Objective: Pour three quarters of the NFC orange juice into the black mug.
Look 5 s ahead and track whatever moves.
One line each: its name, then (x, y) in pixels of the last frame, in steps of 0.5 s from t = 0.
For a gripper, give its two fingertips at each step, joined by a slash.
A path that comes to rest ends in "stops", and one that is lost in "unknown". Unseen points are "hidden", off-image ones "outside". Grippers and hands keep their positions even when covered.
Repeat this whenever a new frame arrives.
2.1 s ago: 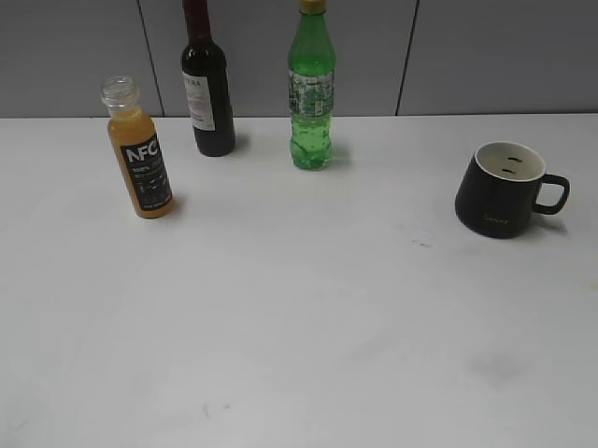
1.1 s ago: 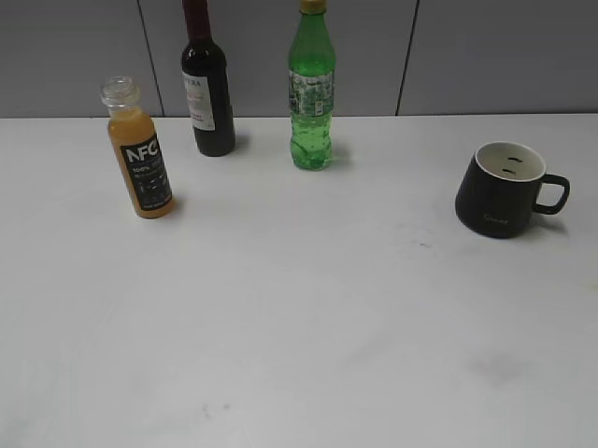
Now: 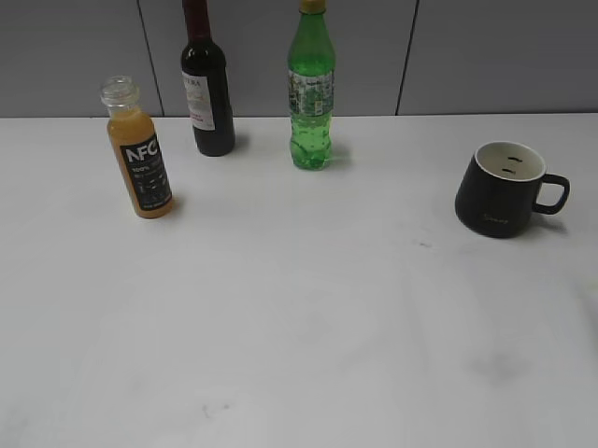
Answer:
black mug: (505, 189) (505, 189) (505, 189) (505, 189) (505, 189) (505, 189) (505, 189) (505, 189) (504, 190) (465, 194) (396, 210)
robot's right gripper: outside outside (588, 219)/outside (577, 227)/outside (595, 203)/outside (577, 207)/outside (573, 195)/outside (562, 189)/outside (564, 189)/(575, 189) (537, 174)/(542, 174) (401, 176)/(407, 174)

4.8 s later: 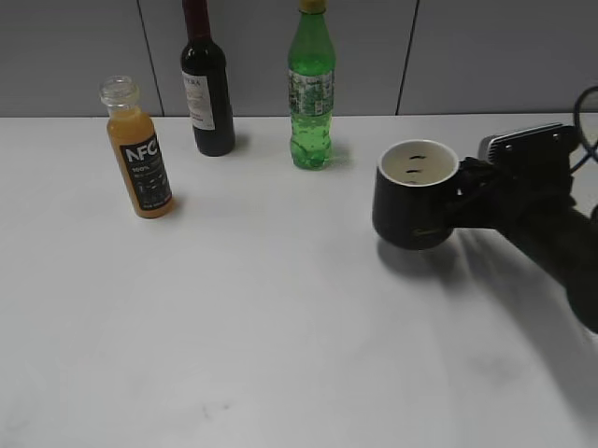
black mug: (420, 194) (370, 227) (319, 259) (309, 272) (302, 276) stops
robot's right gripper: (473, 165)/(479, 164) (358, 202)/(363, 201) (353, 224)/(358, 223) (355, 234)/(363, 232) (341, 242)/(383, 232) (377, 276)/(427, 261) (426, 248)/(483, 225) (415, 264)/(466, 235) outside outside outside

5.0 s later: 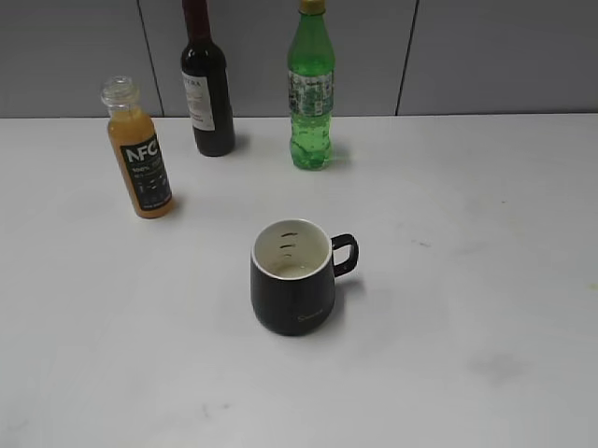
robot's left gripper: outside outside outside outside outside outside outside outside/(14, 111) (70, 162)/(123, 177) (113, 151)/(162, 164) (134, 156)/(179, 167)

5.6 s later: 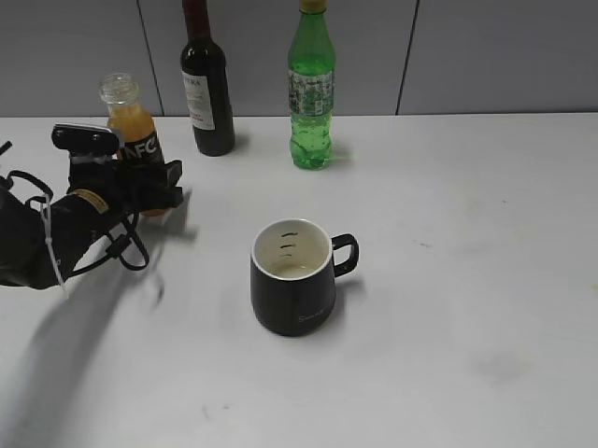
NFC orange juice bottle: (137, 148) (167, 143) (197, 138) (211, 152) (221, 162) (223, 162) (225, 161) (226, 160) (229, 164) (231, 168) (232, 170)
robot's left gripper: (147, 159)/(179, 167) (158, 143)/(189, 157) (211, 147)/(237, 172) (221, 161)/(243, 191) (224, 158)/(240, 194) (226, 142)/(238, 181) (229, 132)/(238, 171) (222, 123)/(231, 162) (226, 122)/(232, 161) (227, 122)/(231, 160) (228, 119)/(230, 156)

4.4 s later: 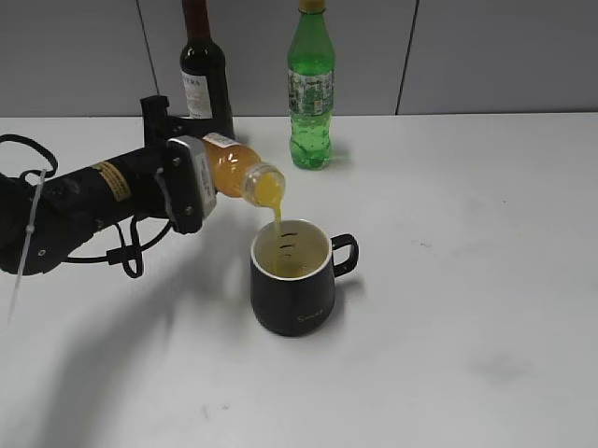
robot's left gripper: (227, 122)/(231, 161) (228, 120)/(230, 157) (229, 118)/(230, 155) (229, 117)/(230, 154) (230, 116)/(230, 152) (230, 114)/(230, 150) (231, 107)/(231, 143) (232, 105)/(230, 140) stops

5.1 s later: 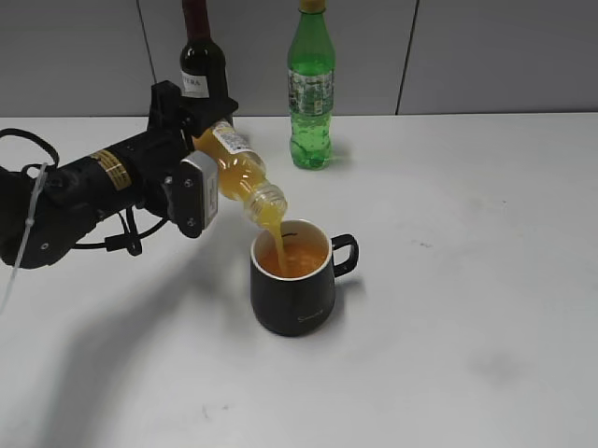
NFC orange juice bottle: (234, 168) (234, 167) (234, 167) (234, 167) (234, 166) (232, 160) (216, 139) (157, 100) (144, 115) (130, 129) (118, 143)
robot's left gripper: (232, 104)/(230, 138) (233, 103)/(230, 137) (233, 103)/(230, 136) (233, 102)/(230, 136) (233, 102)/(230, 135) (232, 100)/(231, 136) (224, 115)/(242, 153) (161, 117)/(196, 130) (107, 114)/(143, 120) (123, 150)/(157, 157) (125, 157)/(159, 163)

